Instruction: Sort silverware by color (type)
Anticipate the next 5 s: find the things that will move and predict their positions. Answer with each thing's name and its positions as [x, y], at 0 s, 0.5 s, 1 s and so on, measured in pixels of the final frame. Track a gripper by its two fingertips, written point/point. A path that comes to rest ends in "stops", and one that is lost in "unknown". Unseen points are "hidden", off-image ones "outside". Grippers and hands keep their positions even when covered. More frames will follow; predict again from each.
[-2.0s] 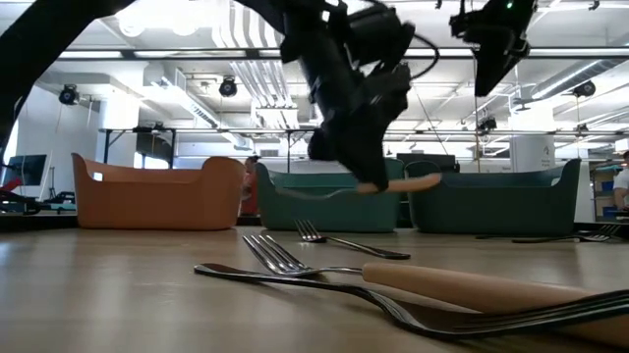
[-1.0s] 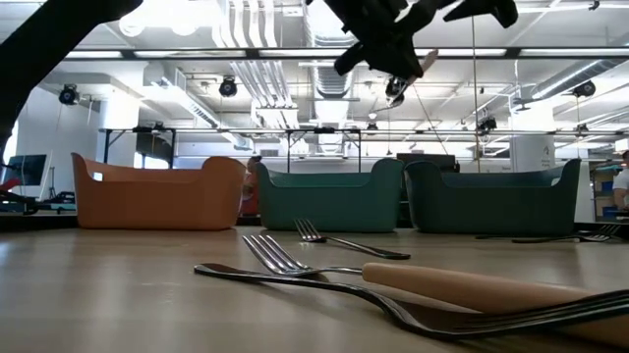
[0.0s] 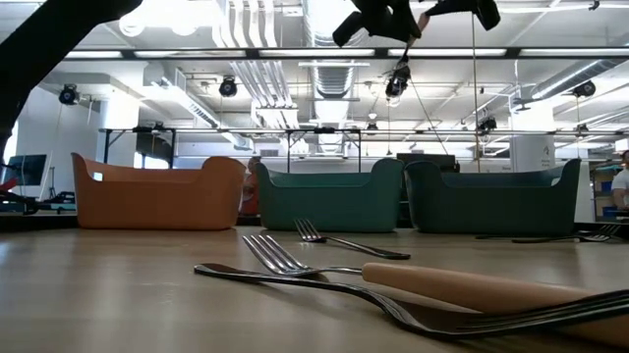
fork with peach handle: [408, 52] [408, 51] [422, 49] [437, 46] [465, 72] [499, 129] [485, 141] hidden hidden hidden hidden
robot's left gripper: [415, 33]/[418, 31] [412, 35]/[414, 33] [427, 15]/[429, 12] [430, 12]/[433, 9] [422, 13]/outside outside [334, 27]/[344, 14] [275, 67]/[261, 49] [334, 148]/[320, 141] [353, 182]/[341, 181] [346, 237]/[333, 238]
robot's right gripper: [417, 7]/[423, 19] outside/[434, 9] [422, 9]/[429, 21] [422, 11]/[424, 15] [458, 38]/[460, 39] [463, 111]/[464, 110] [463, 105]/[468, 102] [458, 77]/[465, 82] [455, 71]/[461, 78] stops

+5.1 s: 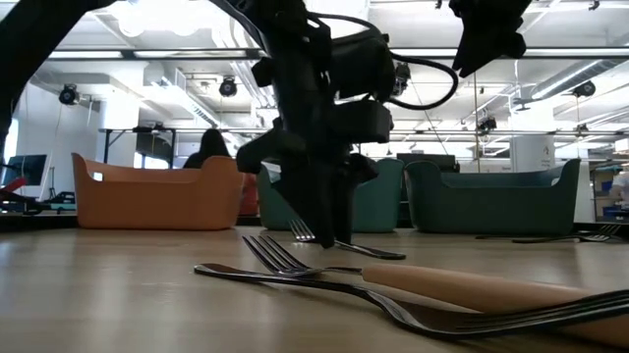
silver metal fork: [347, 242] [330, 241] [305, 232] [273, 184] [258, 132] hidden hidden hidden hidden hidden hidden
robot's left gripper: [345, 246]/[332, 247] [329, 264]/[324, 265] [295, 246]/[295, 246] [265, 196]/[265, 196] [250, 116]/[250, 116] [210, 133]/[210, 133] [168, 164]/[168, 165] [191, 153]/[192, 150] [255, 102]/[250, 97] [232, 135]/[224, 125] [240, 102]/[219, 81]
robot's right gripper: [455, 72]/[461, 78] [455, 72]/[461, 78] [455, 73]/[461, 78] [455, 73]/[461, 78] [455, 74]/[461, 79] [455, 74]/[461, 79] [455, 74]/[461, 79] [454, 74]/[461, 79] [453, 66]/[460, 73] [452, 80]/[457, 88] [491, 65]/[490, 76]

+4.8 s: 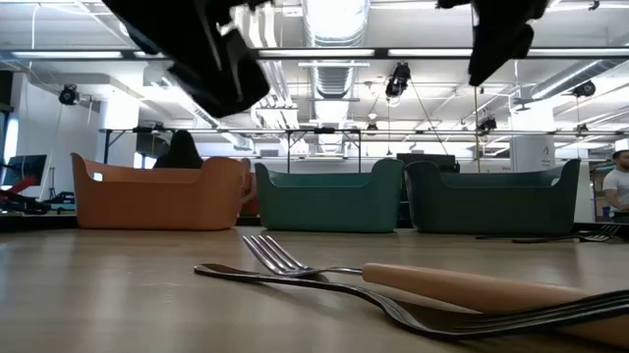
silver metal fork: [415, 304] [415, 304] [416, 303] [418, 302] [418, 302] [345, 301] [252, 143] [206, 117] [179, 141] hidden hidden
robot's left gripper: [225, 96]/[211, 78] [301, 181]/[274, 169] [264, 271]/[228, 270] [315, 249]/[284, 251] [310, 296]/[284, 302] [236, 314]/[234, 314] [159, 143]/[158, 143] [196, 100]/[196, 100] [178, 144]/[178, 144] [174, 158]/[173, 159] [203, 145]/[202, 142]
robot's right gripper: [472, 76]/[474, 85] [504, 59]/[501, 72] [507, 63]/[504, 74] [502, 64]/[500, 75] [501, 63]/[500, 75] [501, 64]/[500, 75] [501, 64]/[499, 75] [484, 69]/[484, 79] [423, 85]/[432, 92] stops

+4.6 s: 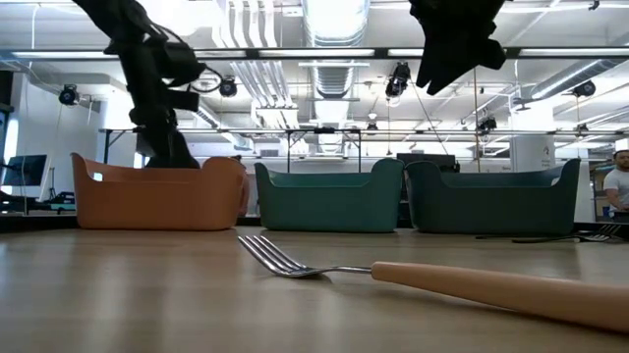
fork with peach handle: [447, 281] [447, 281] [447, 281] [447, 281] [447, 281] [447, 281] [448, 280] [443, 237] [416, 90] [471, 95] hidden
robot's left gripper: [171, 164]/[171, 165] [218, 119]/[217, 115] [236, 38]/[236, 31] outside outside outside outside outside outside outside outside
robot's right gripper: [420, 88]/[430, 95] [421, 88]/[431, 95] [426, 135]/[434, 144] [418, 183]/[432, 196] [351, 192]/[376, 204] [326, 227]/[355, 231] [360, 270]/[380, 266] [368, 218]/[370, 218] [378, 72]/[379, 72] [449, 98]/[450, 98] [482, 153]/[482, 152]

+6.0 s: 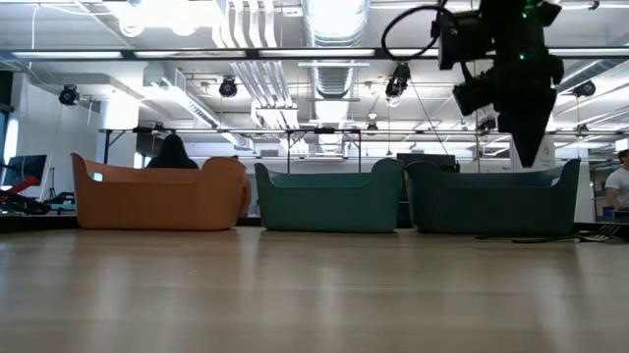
silver metal fork: [540, 235] [540, 235] [540, 235] [540, 235] [539, 235] [517, 216] [422, 116] [321, 29] [302, 18] [291, 14] [289, 12]
silver metal fork: [568, 236] [568, 236] [568, 236] [568, 236] [571, 237] [583, 239] stops
robot's left gripper: outside outside outside outside outside outside outside outside [247, 14]/[256, 3] [269, 24]/[286, 6] [274, 22]/[290, 5]
robot's right gripper: [532, 161]/[531, 165] [602, 213]/[597, 212] [588, 217]/[585, 215] [547, 238]/[547, 236] [552, 256]/[551, 254] [526, 221]/[526, 221] [397, 100]/[397, 101] [307, 12]/[308, 13] outside outside outside

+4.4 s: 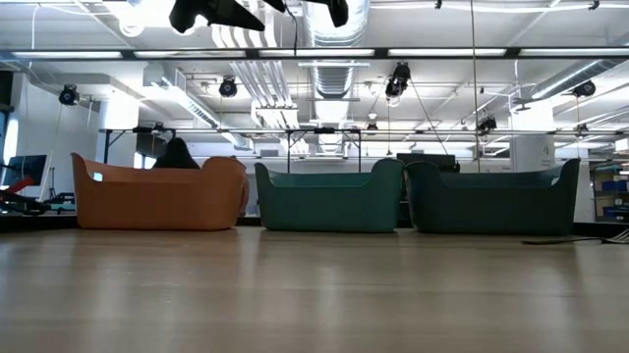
silver metal fork: [291, 15] [289, 13] [288, 11] [285, 12] [237, 56] [177, 112] hidden hidden hidden hidden hidden
robot's left gripper: [265, 26]/[282, 8] [274, 20]/[290, 2] [286, 21]/[301, 3] [293, 14]/[293, 14] [234, 59]/[234, 59] [156, 132]/[156, 132] [150, 145]/[152, 146] [156, 147]/[161, 150] [252, 60]/[254, 50] outside outside
robot's right gripper: outside outside outside outside [334, 6]/[337, 19] [386, 52]/[389, 61] [410, 59]/[413, 66] [475, 59]/[475, 69] [552, 125]/[546, 130] [591, 211]/[585, 209] [576, 239]/[570, 237]

